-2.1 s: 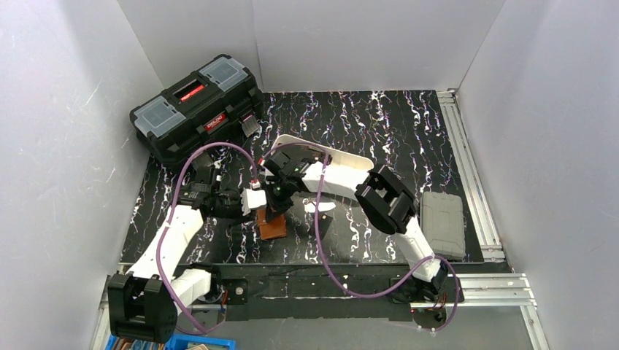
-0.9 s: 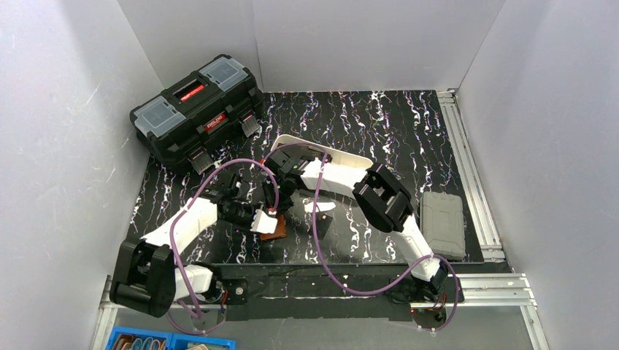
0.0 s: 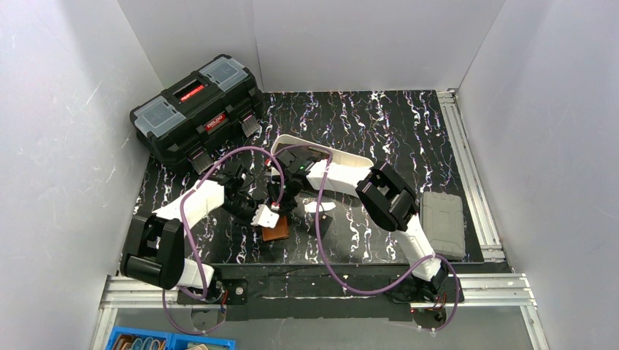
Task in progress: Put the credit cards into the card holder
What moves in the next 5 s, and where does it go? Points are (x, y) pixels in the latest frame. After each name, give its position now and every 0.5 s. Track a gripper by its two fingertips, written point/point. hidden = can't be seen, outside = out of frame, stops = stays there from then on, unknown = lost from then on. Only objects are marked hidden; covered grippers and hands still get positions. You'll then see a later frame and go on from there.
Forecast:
brown leather card holder: (275, 226) (275, 226) (277, 227) (281, 228) (283, 227) stops
robot's left gripper: (265, 223)/(262, 227) (268, 227)/(266, 232) (266, 222)/(265, 225) (263, 222)/(262, 225) (266, 223)/(265, 226) (275, 239)/(273, 242) (283, 237)/(281, 240) (283, 237)/(283, 237) (272, 241)/(272, 241) (262, 204)/(262, 204) (260, 202)/(260, 202)
robot's right gripper: (272, 222)/(272, 222) (272, 222)/(272, 222) (270, 222)/(273, 222) (275, 222)/(281, 222) (280, 222)/(280, 222) (282, 220)/(282, 220) (281, 219)/(281, 219) (287, 218)/(287, 218) (286, 219)/(289, 219) (278, 211)/(284, 211) (273, 216)/(277, 216)

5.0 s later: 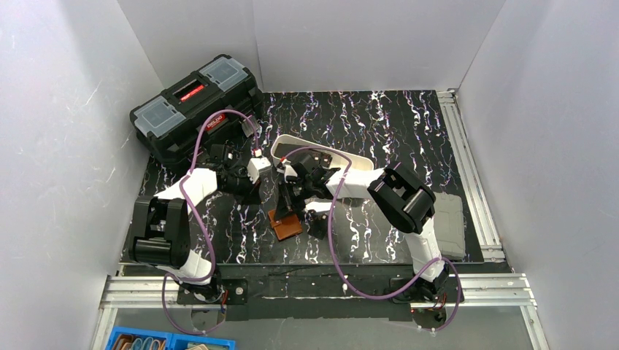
brown leather card holder: (285, 223) (287, 226) (288, 229) (289, 231) (291, 232) (292, 233) (295, 234) stops
robot's left gripper: (261, 202)/(261, 202) (277, 209)/(277, 209) (277, 216)/(277, 216) (277, 218)/(277, 218) (276, 228)/(276, 228) (282, 214)/(282, 214) (282, 226)/(282, 226) (281, 231)/(281, 231) (282, 231)/(282, 231) (279, 231)/(279, 231) (283, 228)/(283, 228)
robot's right gripper: (275, 218)/(276, 218) (277, 221)/(277, 221) (279, 223)/(279, 223) (279, 223)/(279, 223) (280, 224)/(280, 224) (280, 224)/(280, 224) (282, 227)/(282, 227) (286, 228)/(286, 228) stops

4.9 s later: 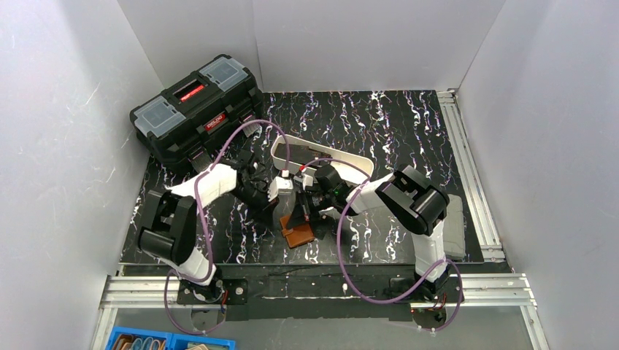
brown leather card holder: (297, 231) (302, 230) (306, 229) (310, 228) (314, 225) (318, 223) (316, 227) (311, 232) stops
black credit card: (323, 227) (325, 226) (327, 225) (330, 223) (334, 222) (338, 220) (336, 222) (332, 226) stops
robot's left gripper: (273, 226)/(273, 226) (286, 235)/(286, 235) (289, 235)/(289, 235) (286, 229)/(286, 229) (285, 226)/(285, 226) (291, 224)/(291, 224) (297, 229)/(297, 229) (296, 229)/(296, 229) (299, 230)/(299, 230) (290, 221)/(290, 221) (295, 232)/(295, 232)
robot's right gripper: (288, 226)/(288, 226) (288, 226)/(288, 226) (290, 222)/(293, 222) (305, 217)/(310, 218) (316, 202)/(323, 202) (324, 209)/(332, 210) (318, 215)/(324, 216) (313, 218)/(319, 218) stops

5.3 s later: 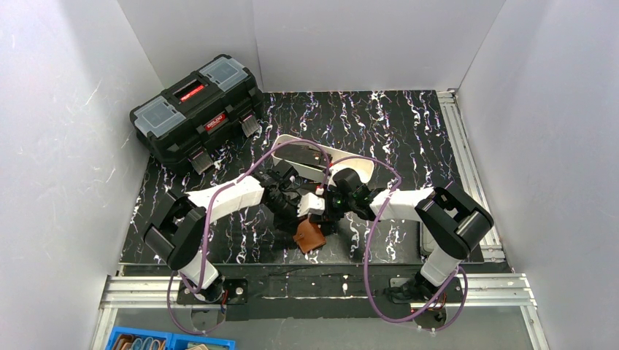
robot's left gripper: (296, 234)/(296, 234) (300, 235)/(300, 235) (298, 238)/(298, 238) (298, 236)/(298, 236) (302, 236)/(302, 236) (304, 237)/(304, 237) (307, 238)/(307, 238) (311, 236)/(311, 236) (299, 226)/(299, 226) (266, 193)/(267, 196) (231, 208)/(246, 216)

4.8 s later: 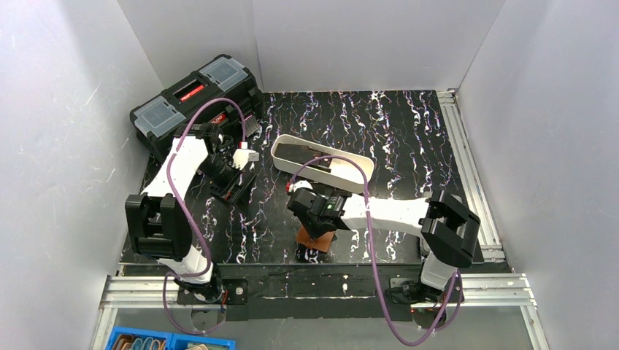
robot's left gripper: (231, 206)/(246, 215) (229, 207)/(245, 216) (227, 206)/(243, 216) (226, 207)/(242, 218) (225, 208)/(241, 219) (224, 208)/(240, 220) (224, 208)/(240, 220) (224, 205)/(240, 216) (268, 200)/(282, 213) (287, 199)/(302, 214) (293, 205)/(304, 225)
robot's right gripper: (312, 233)/(315, 231) (309, 238)/(315, 234) (310, 240)/(314, 237) (308, 239)/(310, 237) (311, 235)/(311, 235) (304, 240)/(315, 233) (304, 240)/(311, 236) (305, 240)/(305, 240) (308, 241)/(308, 241) (311, 240)/(311, 240) (314, 237)/(314, 237)

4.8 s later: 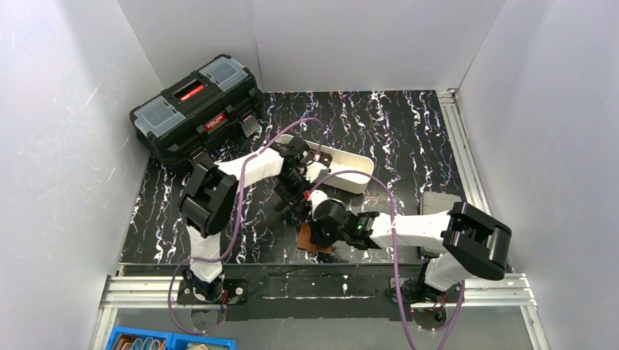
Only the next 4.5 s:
robot's left gripper: (290, 204)/(304, 219) (293, 207)/(302, 229) (292, 208)/(302, 231) (294, 215)/(307, 234) (299, 207)/(312, 226) (307, 206)/(318, 227) stops

